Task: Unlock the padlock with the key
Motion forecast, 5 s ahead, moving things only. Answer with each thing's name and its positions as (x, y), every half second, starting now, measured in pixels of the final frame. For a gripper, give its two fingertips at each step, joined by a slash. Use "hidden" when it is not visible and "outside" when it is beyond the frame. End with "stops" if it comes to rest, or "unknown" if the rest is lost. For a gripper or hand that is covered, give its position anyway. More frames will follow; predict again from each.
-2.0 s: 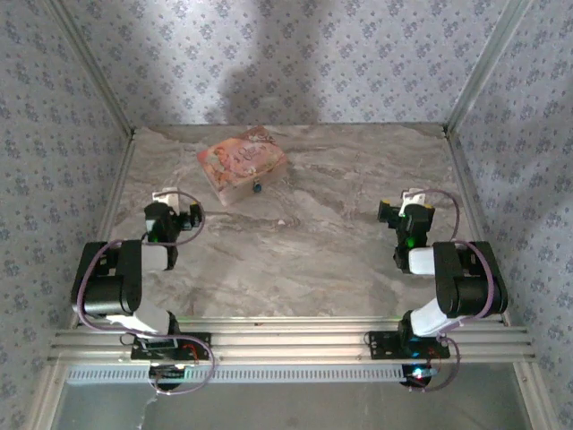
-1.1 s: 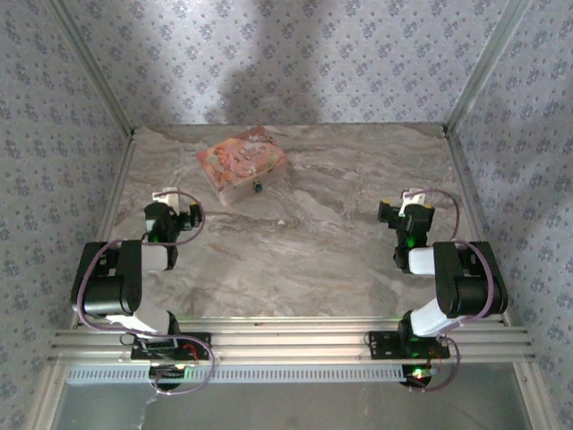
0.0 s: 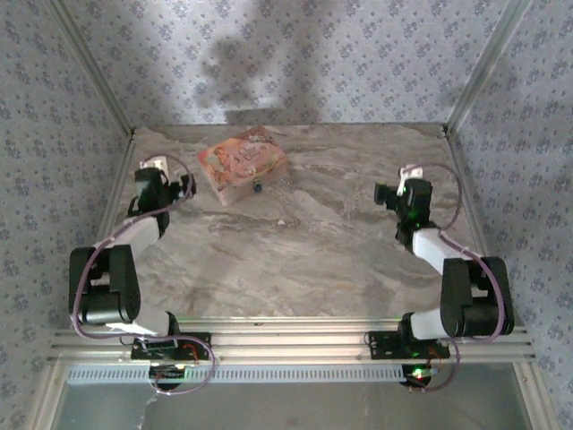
pink illustrated box: (243, 166) (244, 166) (232, 183) (241, 185) (257, 184) (277, 184) (298, 184) (306, 185) stops
small blue padlock: (257, 186) (258, 186) (238, 211) (241, 215) (254, 212) (275, 212) (295, 212) (304, 211) stops
robot's left gripper: (158, 184)/(187, 178) (211, 183)/(227, 176) (186, 216)/(203, 206) (183, 220)/(198, 209) (224, 202)/(236, 195) (266, 196)/(278, 191) (256, 201)/(273, 196) (242, 194)/(262, 190) (236, 196)/(255, 191) (235, 197)/(255, 192) (233, 201)/(253, 195)
robot's right gripper: (384, 185)/(416, 187) (356, 180)/(384, 185) (312, 166)/(339, 168) (248, 187)/(266, 186) (286, 189)/(303, 191) (328, 191)/(345, 195) (332, 178)/(357, 184) (350, 156)/(367, 162) (351, 147)/(365, 152) (350, 152)/(362, 157) (363, 162)/(364, 163)

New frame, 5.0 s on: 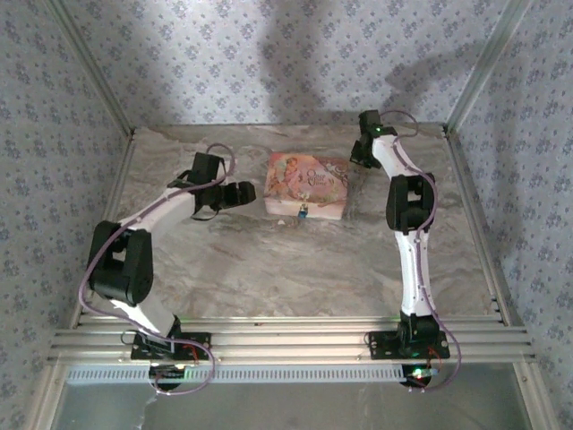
robot's left gripper: (233, 201)/(253, 195) (226, 202)/(248, 198) (221, 213)/(242, 208) (238, 239)/(255, 237) (282, 266)/(292, 268) (283, 264)/(291, 266) (285, 268)/(286, 268) (285, 259)/(286, 259) (278, 228)/(278, 228) stops
robot's right gripper: (363, 162)/(364, 162) (366, 199)/(366, 199) (324, 236)/(324, 236) (288, 235)/(305, 233) (335, 254)/(351, 258) (342, 254)/(357, 259) (343, 253)/(358, 258) (337, 250)/(347, 254) (309, 238)/(318, 238) (285, 247)/(297, 232) (272, 239)/(279, 228)

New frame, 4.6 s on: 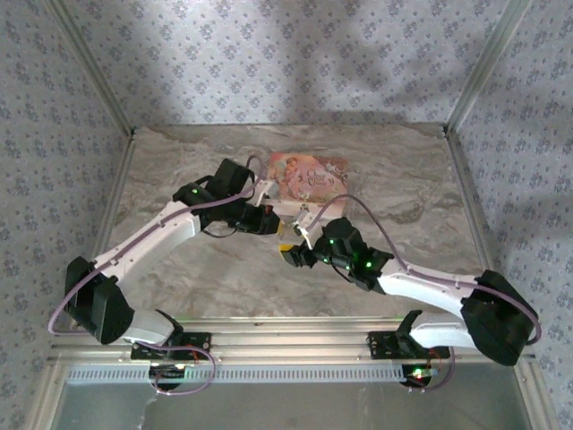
robot's left gripper: (280, 229)/(280, 229) (276, 225)/(277, 225) (270, 220)/(272, 220) (265, 216)/(273, 225) (290, 235)/(294, 242) (297, 241)/(297, 241) (285, 226)/(285, 226) (300, 206)/(300, 206) (305, 204)/(305, 204) (304, 197)/(304, 197) (302, 198)/(303, 198)
robot's right gripper: (281, 246)/(293, 231) (271, 237)/(277, 228) (274, 232)/(274, 232) (289, 245)/(289, 245) (293, 255)/(293, 255) (295, 252)/(295, 252) (313, 230)/(325, 225) (314, 207)/(322, 212) (307, 194)/(311, 198) (305, 194)/(308, 197) (307, 196)/(307, 196)

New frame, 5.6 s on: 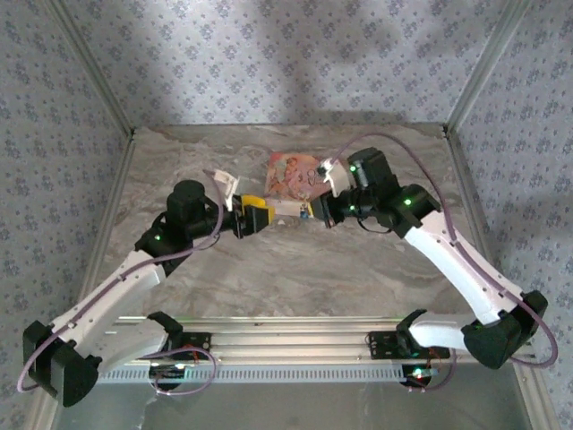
robot's left gripper: (265, 204)/(274, 210) (289, 227)/(293, 237) (299, 233)/(302, 241) (304, 234)/(305, 237) (303, 232)/(306, 240) (306, 235)/(306, 235) (300, 219)/(300, 219) (303, 215)/(303, 215) (305, 210)/(305, 210) stops
robot's right gripper: (310, 207)/(310, 207) (305, 232)/(305, 232) (304, 230)/(304, 230) (304, 231)/(304, 231) (305, 230)/(305, 230) (304, 228)/(307, 225) (315, 212)/(320, 211) (314, 203)/(320, 202) (312, 197)/(314, 197) (310, 197)/(312, 198) (305, 197)/(306, 197)

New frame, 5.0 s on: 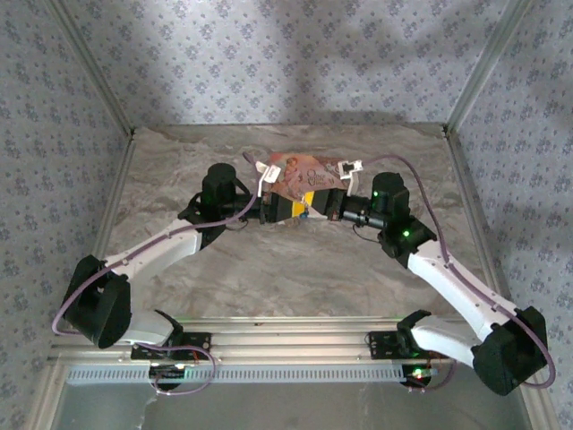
robot's left gripper: (303, 209)/(303, 209) (288, 207)/(293, 210) (286, 211)/(291, 215) (306, 207)/(308, 209) (312, 205)/(313, 206) (315, 204)/(315, 205) (315, 205)/(316, 206) (315, 206)/(316, 206) (315, 206)/(315, 206) (315, 206)/(315, 206) (303, 204)/(303, 204)
robot's right gripper: (305, 197)/(305, 197) (302, 204)/(302, 204) (317, 207)/(317, 207) (322, 195)/(322, 195) (321, 193)/(321, 193) (320, 193)/(320, 193) (318, 195)/(318, 195) (317, 195)/(317, 195) (317, 195)/(317, 195) (318, 195)/(318, 195) (316, 196)/(324, 196)

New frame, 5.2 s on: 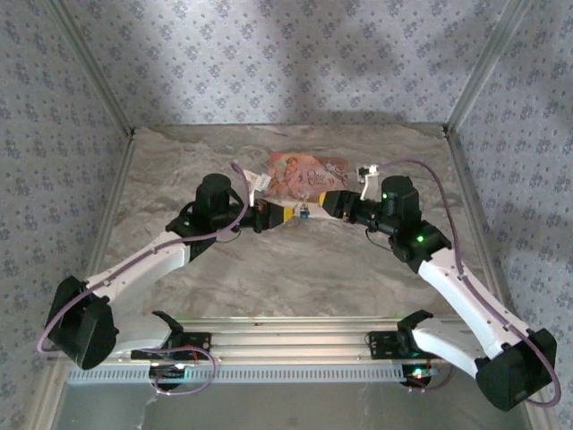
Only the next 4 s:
pink illustrated box: (306, 185) (306, 185) (306, 185) (305, 182) (304, 179) (303, 190) (301, 200) (297, 203) (295, 203)
small blue padlock: (304, 211) hidden hidden hidden hidden hidden hidden (303, 213) (296, 234)
robot's left gripper: (291, 212)/(291, 212) (266, 239)/(266, 239) (262, 245)/(262, 245) (265, 246)/(265, 246) (266, 246)/(267, 246) (268, 251)/(268, 251) (277, 246)/(277, 246) (284, 241)/(284, 241) (283, 245)/(284, 245)
robot's right gripper: (321, 197)/(331, 199) (299, 223)/(314, 224) (298, 213)/(311, 214) (297, 210)/(309, 211) (300, 208)/(305, 209) (303, 220)/(307, 221) stops

